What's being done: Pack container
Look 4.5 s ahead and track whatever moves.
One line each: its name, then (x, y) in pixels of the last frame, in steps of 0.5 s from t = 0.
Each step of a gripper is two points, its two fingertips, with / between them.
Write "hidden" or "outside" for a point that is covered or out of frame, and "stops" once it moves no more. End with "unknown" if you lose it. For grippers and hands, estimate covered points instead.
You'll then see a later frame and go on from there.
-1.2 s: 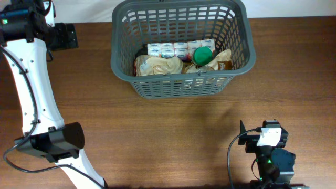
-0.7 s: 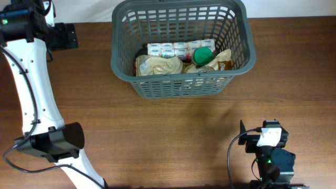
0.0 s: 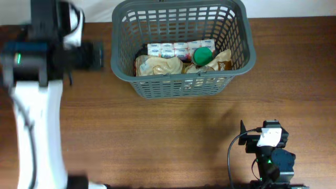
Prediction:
robot's left gripper: (63, 51)/(99, 52) (53, 86)/(91, 83) (64, 108)/(100, 105) (71, 108)/(106, 107) (85, 112)/(116, 112) (92, 117)/(121, 117) stops

